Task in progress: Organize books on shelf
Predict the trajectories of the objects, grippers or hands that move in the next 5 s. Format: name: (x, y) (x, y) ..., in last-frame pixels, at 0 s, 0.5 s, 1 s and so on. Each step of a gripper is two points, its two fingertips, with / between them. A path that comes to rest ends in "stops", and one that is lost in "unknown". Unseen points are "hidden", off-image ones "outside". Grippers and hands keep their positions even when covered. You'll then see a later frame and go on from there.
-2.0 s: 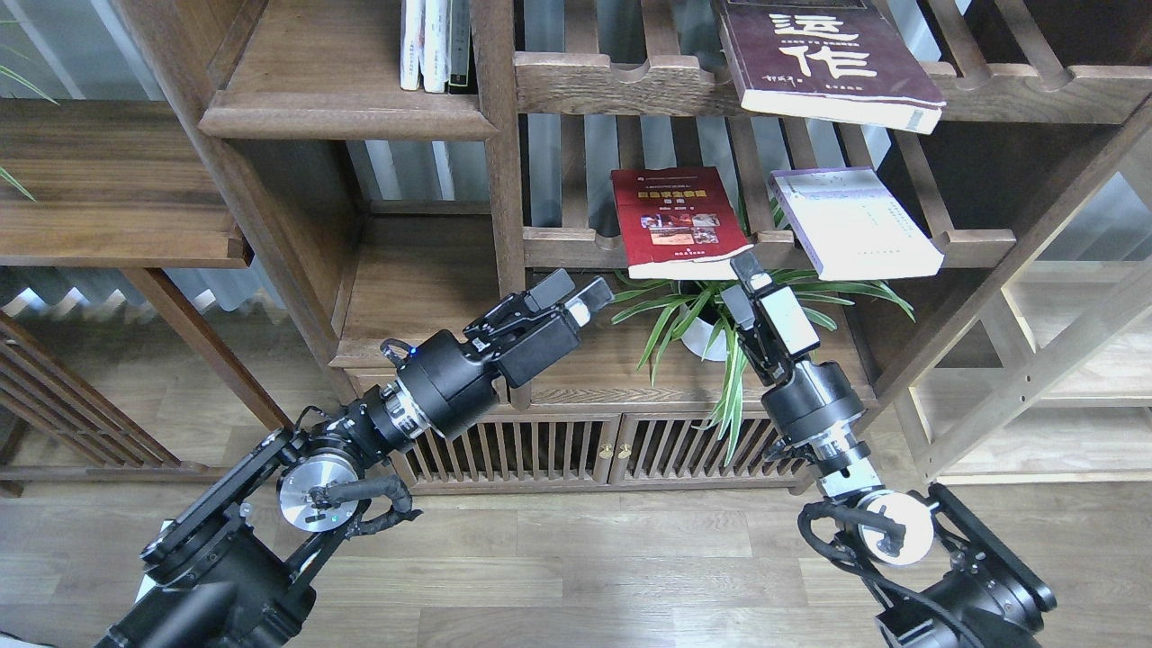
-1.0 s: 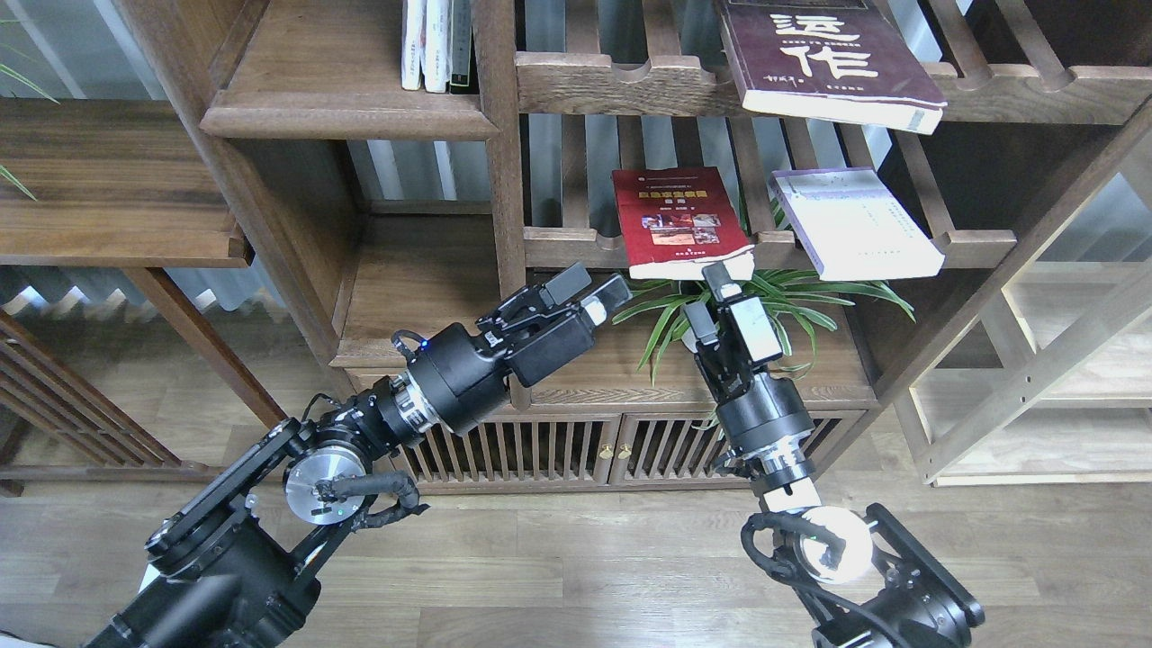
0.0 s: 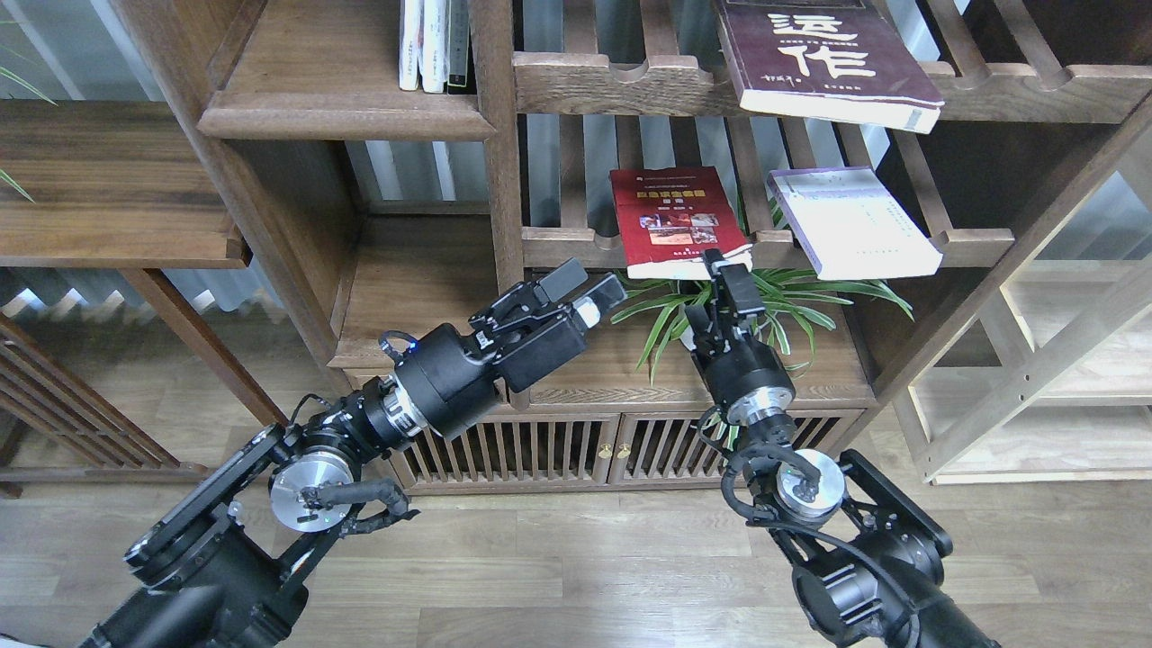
red book: (679, 221) (679, 221) (679, 221) (679, 221) (681, 214) (666, 215) (651, 225) (637, 265) (607, 317) (560, 352) (522, 372)
robot's left gripper: (586, 233)/(635, 322) (576, 240)/(627, 328) (573, 243)/(624, 330) (565, 238)/(617, 324) (552, 229)/(606, 314) (501, 239)/(553, 318) (465, 247)/(514, 322) (458, 265)/(520, 329) (453, 337)/(506, 402) stops
robot's right gripper: (733, 283)/(662, 295) (727, 258)/(659, 275) (724, 254)/(663, 269) (709, 247)/(675, 256) (698, 244)/(694, 245) (686, 239)/(683, 239) (669, 256)/(666, 256) (671, 316)/(669, 316) (630, 355)/(628, 356) (596, 382)/(594, 383) (529, 413)/(527, 415)

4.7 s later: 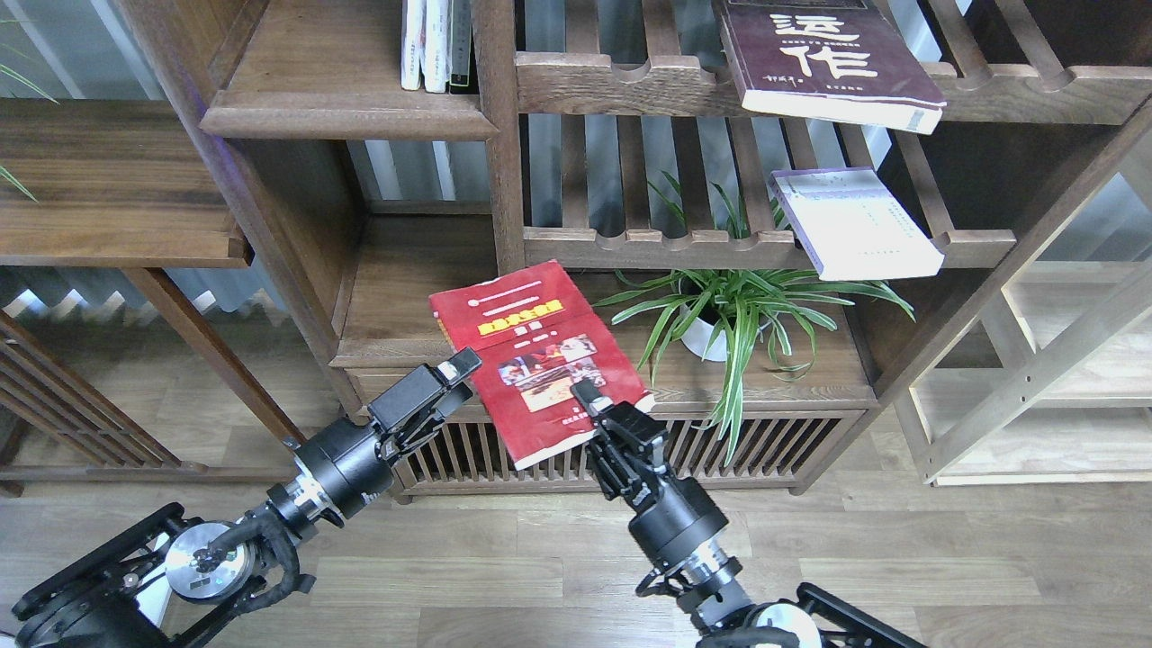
red book: (538, 364) (506, 380) (494, 387) (496, 387) (495, 386) (493, 383) (489, 386) (466, 358) (407, 284) (302, 168) (235, 81)
robot's left gripper: (457, 344)/(509, 410) (457, 346)/(509, 412) (470, 349)/(521, 417) (481, 353)/(519, 404) (482, 357)/(506, 393) (494, 378)/(494, 378) (496, 379)/(497, 380) (484, 370)/(484, 370) (415, 284)/(415, 284) (288, 139)/(288, 139) (230, 14)/(230, 14)
robot's right gripper: (563, 394)/(561, 396) (526, 423)/(524, 424) (533, 421)/(530, 422) (535, 419)/(533, 420) (528, 417)/(526, 419) (529, 417)/(525, 419) (569, 405)/(503, 444) (591, 402)/(521, 440) (659, 410)/(597, 453) (668, 420)/(608, 466) (668, 423)/(608, 469)

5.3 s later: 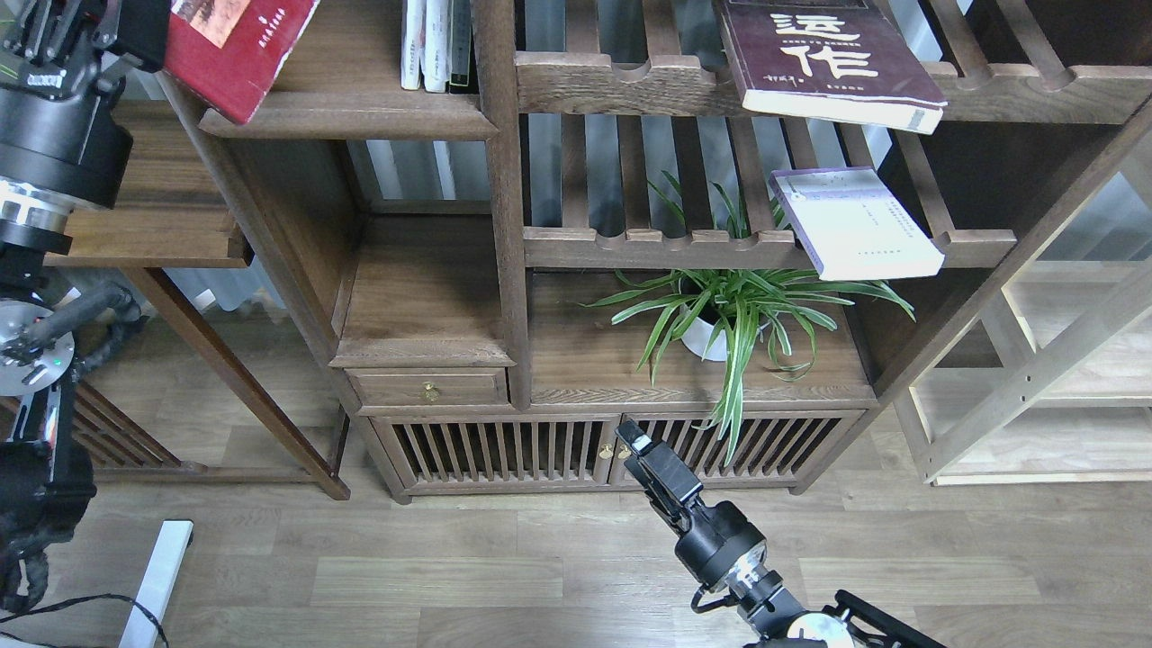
red book: (225, 36) (230, 29) (255, 23) (280, 17) (298, 15) (325, 21) (347, 26) (352, 27) (353, 28) (346, 32) (340, 34)
robot's right gripper: (657, 421)/(598, 468) (664, 427)/(606, 474) (678, 428)/(620, 476) (696, 440)/(640, 488) (693, 446)/(638, 496) (685, 447)/(630, 499) (689, 456)/(634, 509) (692, 460)/(638, 512) (702, 460)/(649, 513) stops

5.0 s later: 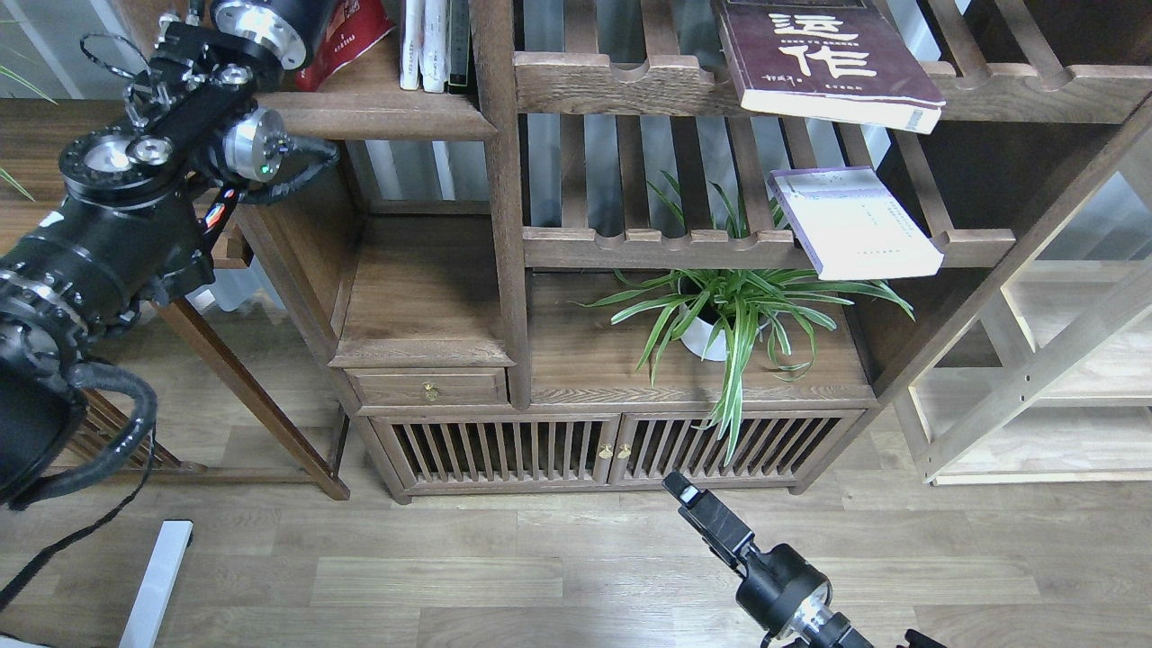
robot's left gripper: outside outside outside outside outside outside (347, 51)/(458, 127) (489, 191)/(563, 270) (515, 234)/(580, 316) (521, 254)/(584, 335) (526, 252)/(589, 336)
robot's right gripper: (706, 464)/(653, 518) (716, 476)/(665, 531) (748, 453)/(694, 505) (823, 378)/(757, 417) (887, 327)/(811, 354) (894, 277)/(815, 294) (872, 268)/(795, 282) (894, 281)/(821, 290) (897, 268)/(829, 275) (880, 263)/(825, 269) (865, 260)/(827, 262)

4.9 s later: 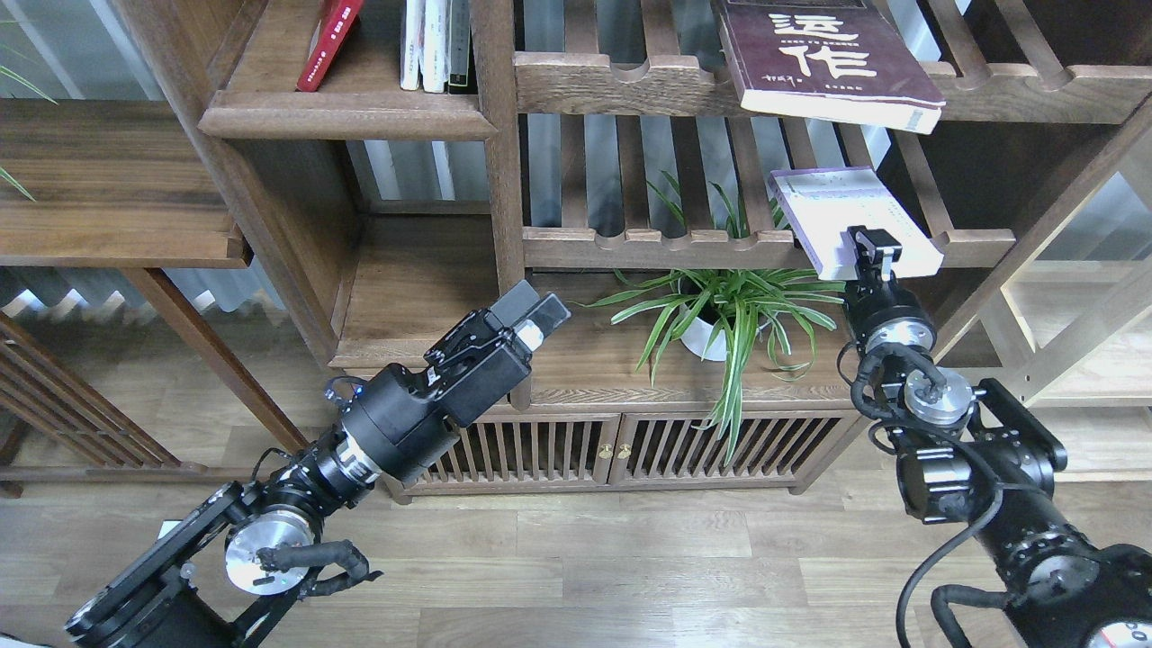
pale lavender book: (853, 223) (854, 223) (857, 220) (884, 201) (859, 245) (768, 265) (678, 273) (597, 298) (501, 306) (502, 315) (499, 315)
robot's left gripper: (527, 255)/(590, 338) (526, 249)/(589, 334) (521, 249)/(584, 331) (503, 266)/(572, 341) (466, 266)/(539, 328) (511, 317)/(571, 387) (481, 305)/(545, 369) (475, 314)/(539, 377) (467, 306)/(534, 365) (485, 300)/(552, 362) (483, 300)/(549, 360)
robot's right gripper: (870, 258)/(830, 261) (855, 253)/(847, 253) (856, 248)/(853, 248) (881, 235)/(877, 235) (859, 282)/(855, 282) (770, 300)/(767, 301) (684, 305)/(681, 306) (617, 330)/(613, 332) (531, 337)/(527, 340) stops

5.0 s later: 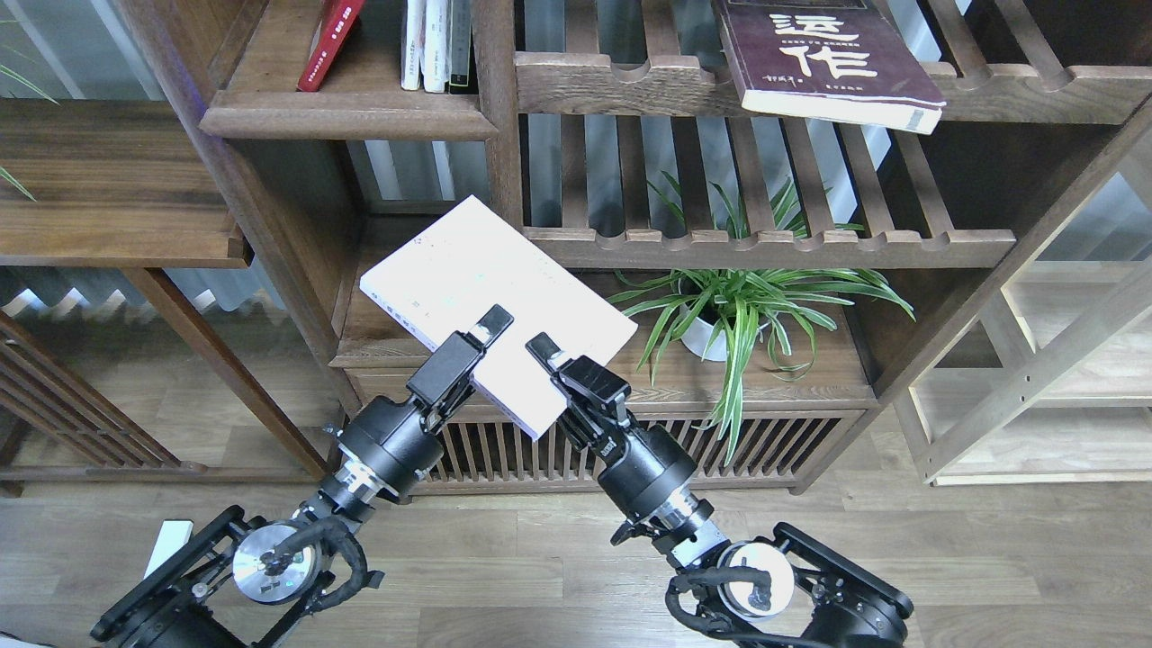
pale lavender book: (499, 315) (501, 314) (501, 315) (500, 311) (500, 308) (500, 305) (451, 271) (371, 203) (275, 107) (191, 27) (194, 25)
robot's left gripper: (484, 300)/(550, 360) (503, 300)/(560, 355) (503, 300)/(542, 337) (518, 305)/(529, 315) (524, 309)/(526, 310) (524, 308)/(526, 309) (483, 311)/(485, 313) (421, 264)/(421, 264) (321, 133)/(321, 133) outside outside
robot's right gripper: (531, 345)/(525, 348) (532, 345)/(526, 349) (530, 346)/(524, 350) (530, 345)/(524, 349) (531, 342)/(518, 351) (570, 326)/(502, 372) (674, 321)/(606, 353) (780, 334)/(717, 374) (783, 335)/(720, 375) (778, 339)/(716, 379) (799, 341)/(737, 382)

